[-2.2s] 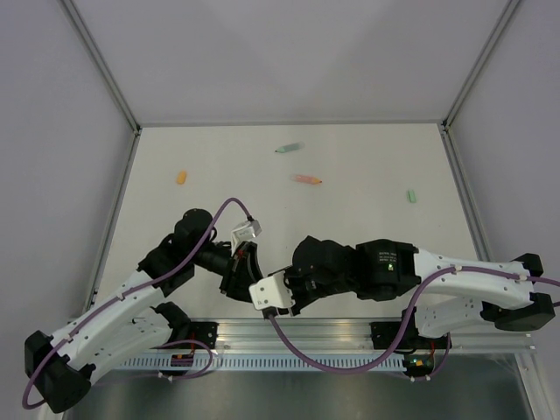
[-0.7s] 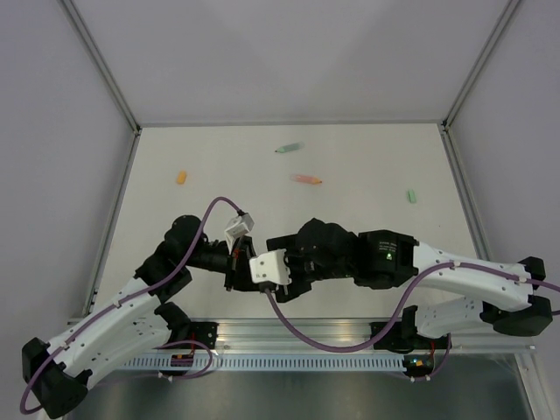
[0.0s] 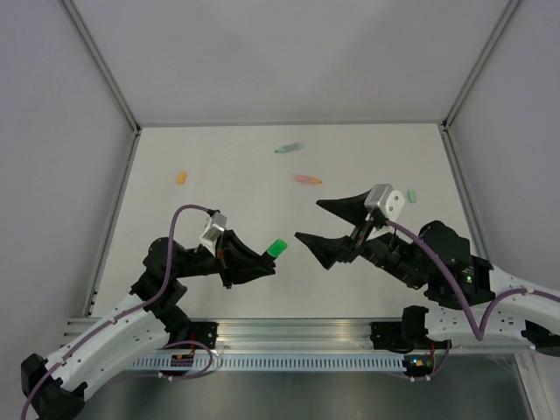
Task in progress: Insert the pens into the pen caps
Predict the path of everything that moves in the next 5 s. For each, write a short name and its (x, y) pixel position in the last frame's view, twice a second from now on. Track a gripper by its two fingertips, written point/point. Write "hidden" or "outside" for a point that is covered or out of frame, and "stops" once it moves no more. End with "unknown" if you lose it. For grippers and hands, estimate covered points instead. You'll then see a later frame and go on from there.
black highlighter with bright green cap: (273, 252) (266, 252) hidden (255, 261) (252, 264) (253, 266) (255, 264) (256, 263) (257, 264) hidden hidden
robot's left gripper: (276, 265)/(276, 267) (276, 261)/(275, 263) (271, 264)/(271, 266) (268, 267)/(268, 269) (265, 273)/(265, 275) (265, 278)/(264, 281) (268, 274)/(268, 277) (272, 274)/(271, 276) (270, 273)/(270, 275) (271, 276)/(271, 278) (267, 284)/(267, 286)
robot's right gripper: (295, 232)/(315, 202) (262, 224)/(282, 203) (251, 232)/(264, 212) (241, 239)/(242, 235) (235, 247)/(237, 243) (234, 254)/(235, 250) (236, 245)/(237, 242) (238, 245)/(240, 241) (239, 247)/(241, 243) (240, 249)/(241, 245) (239, 259)/(240, 256)

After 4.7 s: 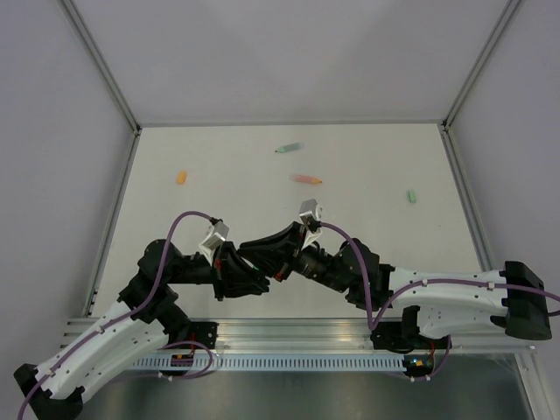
black highlighter with bright green cap: hidden (257, 275) hidden hidden hidden (261, 271) (260, 267) (261, 256) (257, 254) (252, 251) hidden
robot's left gripper: (269, 280)/(269, 282) (266, 284)/(266, 286) (265, 286)/(265, 288) (264, 292)/(263, 294) (263, 296)/(263, 298) (263, 286)/(262, 289) (266, 282)/(265, 285) (269, 267)/(269, 269) (265, 264)/(265, 267) (263, 259)/(264, 262) (259, 257)/(260, 260)
robot's right gripper: (237, 254)/(239, 250) (242, 261)/(244, 258) (237, 260)/(239, 258) (231, 265)/(233, 262) (233, 267)/(235, 265) (235, 274)/(245, 264) (237, 271)/(256, 253) (242, 296)/(263, 266) (258, 286)/(281, 258) (283, 209)/(283, 209) (232, 220)/(232, 220)

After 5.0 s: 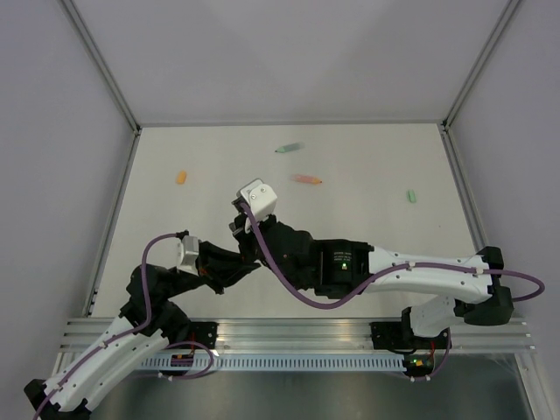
black highlighter with bright green cap: hidden hidden hidden hidden (253, 253) (282, 239) (295, 238) (298, 239) (298, 239) (300, 240) (304, 243)
robot's left gripper: (259, 257)/(260, 260) (261, 265)/(262, 268) (262, 266)/(262, 269) (267, 271)/(268, 274) (265, 261)/(265, 263) (287, 246)/(288, 246) (288, 243)/(295, 240) (281, 237)/(293, 233) (292, 220)/(306, 226) (296, 236)/(307, 244) (295, 246)/(307, 253)
robot's right gripper: (231, 223)/(231, 223) (234, 233)/(234, 233) (236, 234)/(236, 234) (243, 240)/(243, 240) (251, 198)/(251, 198) (335, 166)/(336, 166) (329, 199)/(333, 197) (328, 213)/(333, 212) (336, 217)/(341, 216) (361, 213)/(366, 211) (360, 213)/(366, 212)

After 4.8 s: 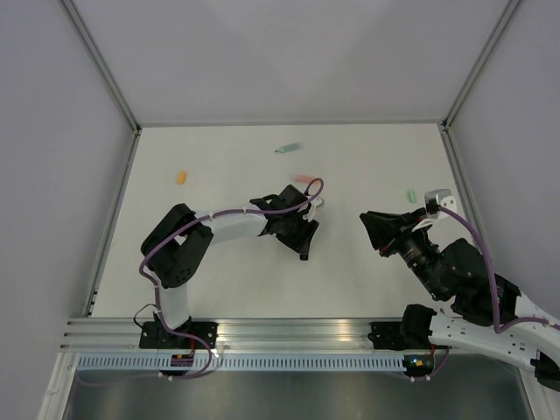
pale green pen cap: (411, 196) (411, 196) (411, 196) (411, 196) (411, 196) (411, 196) (411, 196) (405, 195) (392, 195) (380, 198) (380, 199)
robot's left gripper: (296, 245)/(307, 252) (282, 234)/(296, 240) (195, 130)/(219, 126) (219, 178)/(244, 172) (266, 209)/(287, 204) (276, 212)/(294, 206) stops
robot's right gripper: (361, 213)/(366, 212) (358, 215)/(364, 213) (327, 225)/(353, 217) (321, 211)/(354, 206) (410, 151)/(439, 164) (400, 172)/(423, 174) (412, 189)/(425, 190) (401, 194)/(414, 195) (383, 193)/(398, 194) (356, 198)/(371, 195) (358, 180)/(373, 183)

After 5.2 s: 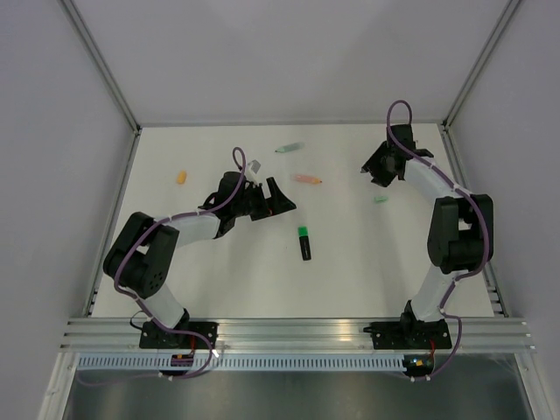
pale green pen cap: (381, 199) (381, 199) (381, 199) (381, 199) (381, 200) (380, 202) (349, 208) (346, 190) (350, 189) stops
robot's left gripper: (276, 211)/(294, 206) (276, 210)/(294, 205) (275, 209)/(293, 204) (274, 209)/(292, 204) (271, 208)/(290, 203) (273, 184)/(293, 177) (288, 123)/(310, 121) (269, 137)/(289, 140) (276, 127)/(293, 124) (283, 143)/(298, 135) (290, 145)/(304, 137)
robot's right gripper: (363, 172)/(373, 181) (381, 173)/(387, 186) (379, 190)/(385, 203) (380, 192)/(385, 204) (383, 198)/(385, 202) (380, 201)/(381, 202) (347, 207)/(348, 207) (349, 185)/(350, 185) stops

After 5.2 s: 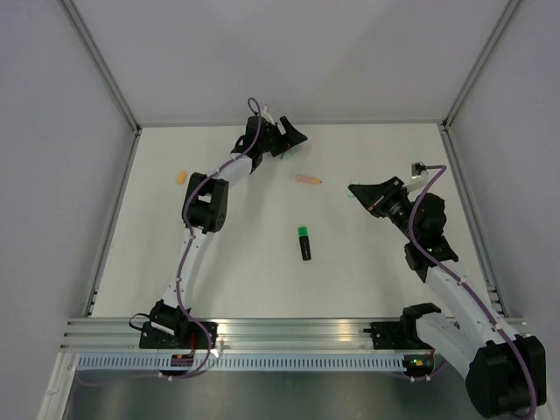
pale green highlighter pen: (288, 147) (291, 151) hidden hidden hidden hidden hidden hidden hidden hidden (277, 227)
robot's left gripper: (292, 147)/(307, 140) (288, 154)/(306, 149) (280, 156)/(297, 159) (282, 157)/(297, 163) (287, 158)/(298, 164) (290, 159)/(300, 164) (292, 159)/(296, 161) (279, 169)/(284, 170) (248, 216)/(253, 216) (268, 219)/(283, 224) (270, 169)/(285, 178)

